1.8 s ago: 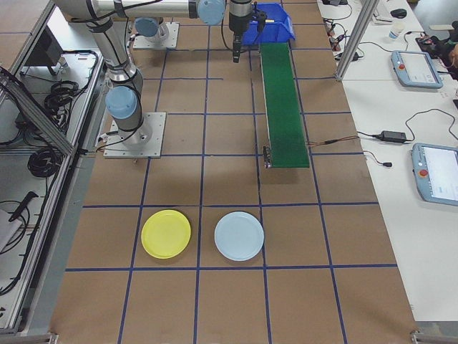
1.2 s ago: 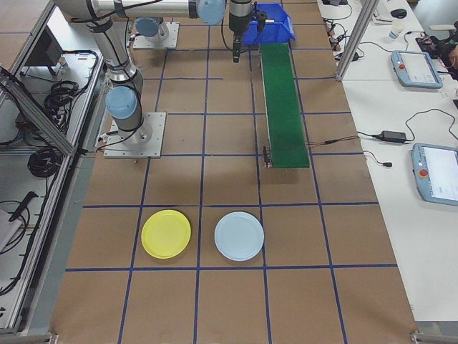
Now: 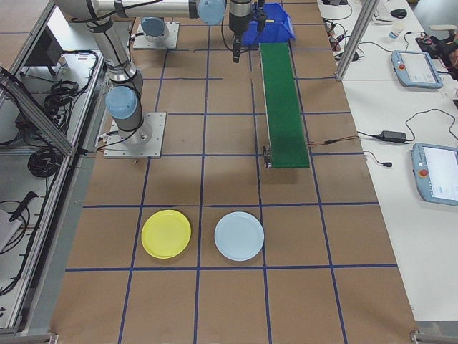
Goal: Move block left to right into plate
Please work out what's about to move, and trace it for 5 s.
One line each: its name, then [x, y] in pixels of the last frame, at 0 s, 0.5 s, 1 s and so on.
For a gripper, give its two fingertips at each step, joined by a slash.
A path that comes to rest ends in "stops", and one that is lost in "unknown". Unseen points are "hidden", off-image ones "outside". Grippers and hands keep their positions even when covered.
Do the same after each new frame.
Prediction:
purple block: hidden hidden hidden hidden hidden [263, 7] [265, 10] [269, 14] [269, 29] [269, 43] [270, 47]
robot's left gripper: [264, 6]/[263, 14] [258, 17]/[256, 25] [258, 20]/[256, 28] [259, 19]/[258, 27] [259, 27]/[259, 29] [264, 15]/[263, 17] outside [269, 15]/[267, 17] [272, 29]/[267, 35] [272, 32]/[267, 39] [277, 18]/[272, 27]

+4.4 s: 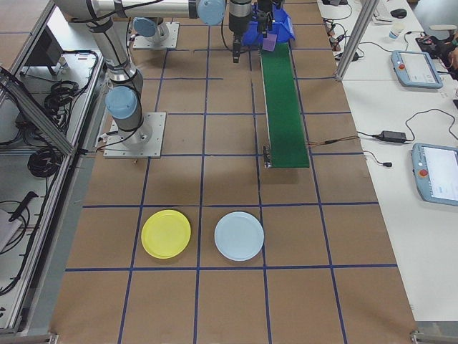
purple block: [269, 42] [270, 46] [270, 50] [271, 54] [272, 58] [272, 62] [273, 66] [273, 70] [274, 74] hidden hidden
yellow block: hidden hidden hidden hidden hidden hidden hidden hidden [279, 1] [277, 12] [274, 22]
robot's left gripper: [272, 32]/[267, 39] [276, 21]/[271, 30] [279, 4]/[275, 14] [277, 9]/[274, 19] [274, 17]/[271, 26] [273, 19]/[270, 28] [272, 26]/[271, 29] [275, 21]/[274, 24] outside/[281, 1] [281, 4]/[279, 8] [277, 25]/[275, 28]
robot's right gripper: [238, 49]/[236, 63] [238, 49]/[236, 63] [239, 49]/[236, 63] [240, 49]/[239, 63] [241, 48]/[241, 62] [242, 49]/[243, 63] [244, 51]/[244, 65] [246, 59]/[247, 73] [251, 67]/[251, 83] [268, 83]/[267, 100] [276, 99]/[276, 117]

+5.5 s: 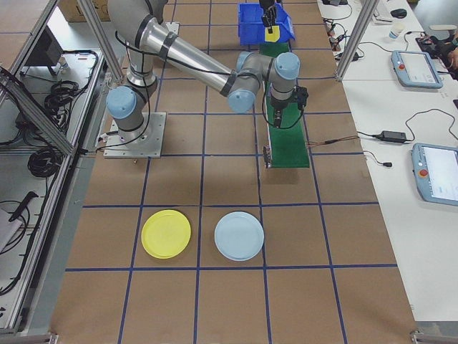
purple block: hidden hidden [277, 98] [278, 103] [279, 107] [281, 112] [285, 118] [269, 159] [250, 204] [239, 231] [236, 234]
yellow block: [272, 34] [271, 40] [270, 45] [271, 48] [271, 52] [272, 54] hidden hidden hidden [274, 74] [275, 78]
robot's left gripper: [276, 32]/[273, 35] [276, 32]/[269, 39] [277, 31]/[269, 39] [272, 8]/[265, 18] outside outside outside outside outside stops
robot's right gripper: [277, 109]/[276, 127] [280, 107]/[278, 125] [283, 100]/[280, 117] [284, 95]/[280, 111] [284, 100]/[281, 113] [281, 110]/[280, 116] [287, 116]/[285, 122] [280, 148]/[279, 155] [255, 201]/[255, 211] [237, 222]/[235, 247] [237, 221]/[236, 245]

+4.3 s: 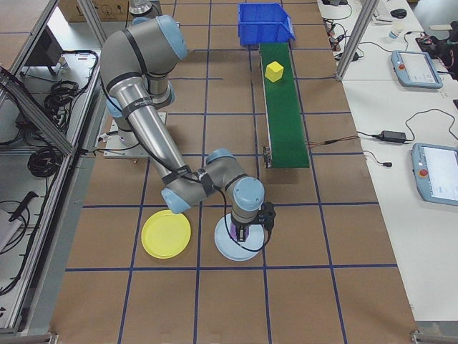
purple block: [240, 230] [237, 233] [234, 235] [231, 238] stops
yellow block: [274, 72] [275, 76] [275, 81] [276, 85] [276, 91] [276, 96] [277, 101] [278, 106] [277, 121] [276, 145] [274, 169]
robot's right gripper: [240, 221]/[239, 239] [235, 222]/[234, 247] [243, 212]/[244, 237] [268, 174]/[271, 196] [282, 132]/[288, 150] [281, 96]/[290, 110] [279, 89]/[288, 104] [278, 95]/[287, 109] [276, 111]/[280, 117] [282, 121]/[286, 127] [273, 168]/[274, 175]

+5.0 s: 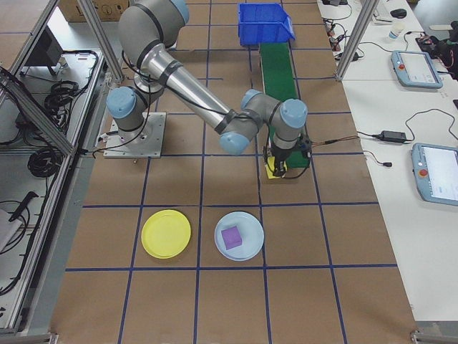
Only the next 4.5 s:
yellow block: [276, 168] [218, 199] [165, 229] stops
robot's right gripper: [275, 166]/[276, 173] [209, 216]/[207, 226] [168, 224]/[162, 246] [168, 221]/[162, 246] [175, 216]/[170, 242] [210, 179]/[210, 204] [234, 121]/[232, 143] [245, 76]/[242, 94] [244, 44]/[240, 58] [246, 38]/[243, 53]

